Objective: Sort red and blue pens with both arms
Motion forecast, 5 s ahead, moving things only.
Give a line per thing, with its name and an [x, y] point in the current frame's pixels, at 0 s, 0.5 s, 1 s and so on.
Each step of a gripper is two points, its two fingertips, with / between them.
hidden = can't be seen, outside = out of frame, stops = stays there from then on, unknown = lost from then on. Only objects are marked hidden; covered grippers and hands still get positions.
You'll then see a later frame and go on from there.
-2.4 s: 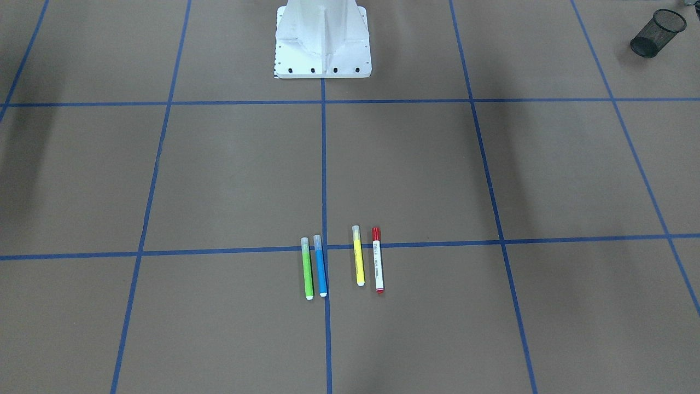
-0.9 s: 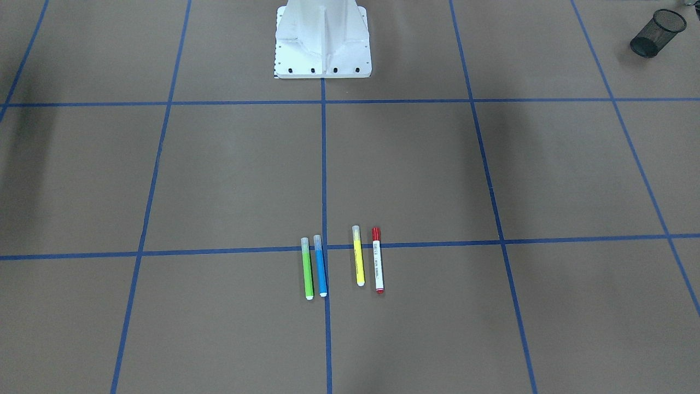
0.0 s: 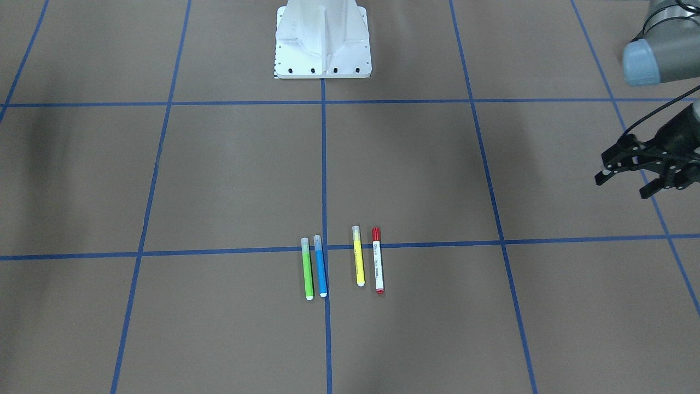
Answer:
right gripper: [598, 182]/[643, 195] [525, 196]/[567, 206] [451, 210]/[490, 217] [378, 225]/[414, 227] [368, 229]/[398, 230] [366, 232]/[390, 232] [367, 233]/[388, 233] [368, 234]/[386, 234] stops

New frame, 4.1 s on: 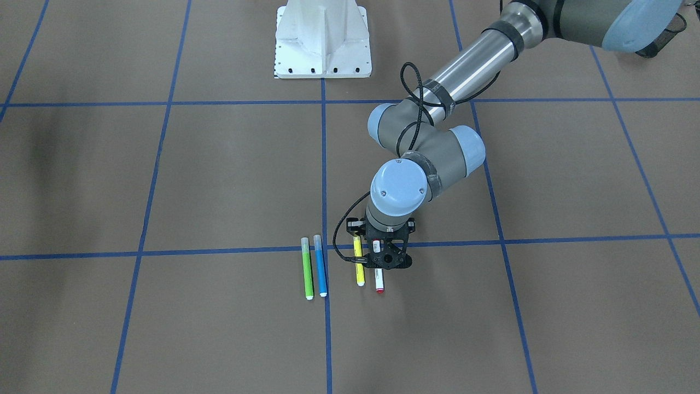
red and white marker pen: [377, 260] [377, 260] [377, 260] [376, 260] [375, 260] [392, 247] [415, 231] [428, 222] hidden hidden hidden
right gripper: [370, 235]/[384, 235] [371, 235]/[383, 235] [372, 235]/[382, 235] [371, 235]/[380, 235] [369, 234]/[379, 234] [387, 223]/[397, 223] [411, 207]/[421, 208] [423, 199]/[434, 200] outside outside outside

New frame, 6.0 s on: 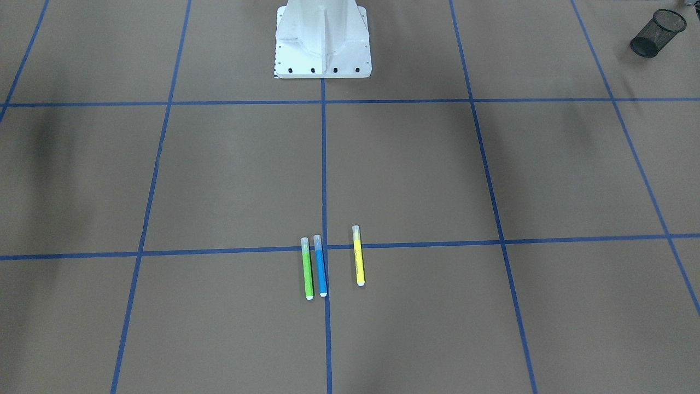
red and white marker pen: hidden hidden hidden hidden [693, 4] [686, 3] [679, 7] [673, 11] [667, 15] [659, 26] [658, 27]

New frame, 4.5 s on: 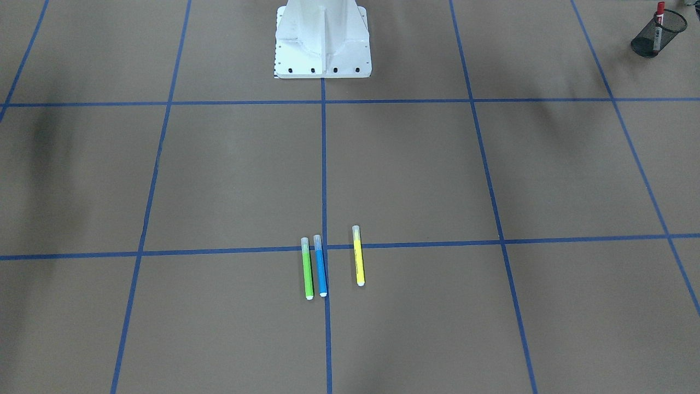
left gripper: outside outside outside outside outside outside [114, 201]/[161, 201] [187, 210]/[232, 209] [261, 219]/[303, 218] [301, 227]/[338, 226] [306, 235]/[334, 234]

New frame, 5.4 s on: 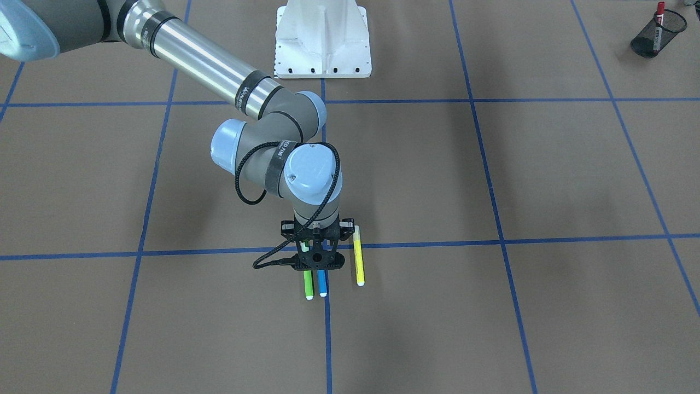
blue marker pen: [320, 266] [320, 266] [320, 266] [320, 266] [322, 265] [325, 261] [324, 242] [312, 223] [254, 201] [196, 180] [130, 167]
left gripper: [310, 241]/[331, 241] [310, 240]/[328, 240] [311, 240]/[325, 240] [313, 240]/[323, 240] [316, 239]/[324, 239] [318, 234]/[327, 234] [316, 215]/[326, 214] [304, 196]/[314, 194] [247, 178]/[258, 175] [189, 160]/[201, 155] [123, 150]/[137, 145]

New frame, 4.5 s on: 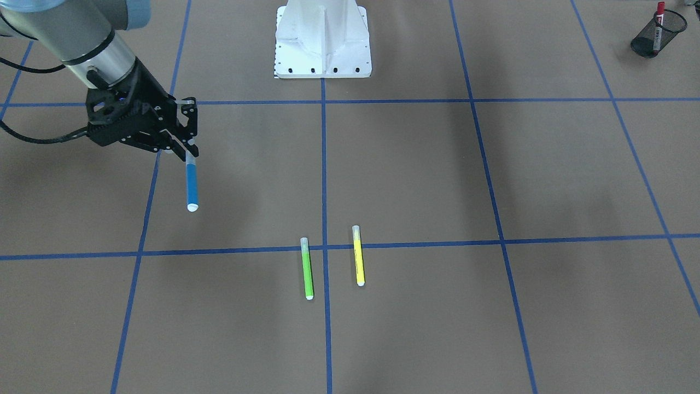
blue marker pen: [191, 178] [125, 166] [78, 156] hidden hidden hidden hidden hidden hidden hidden hidden
left gripper: [185, 159]/[197, 153] [118, 150]/[131, 144] [71, 143]/[85, 138] outside outside outside outside outside outside outside outside

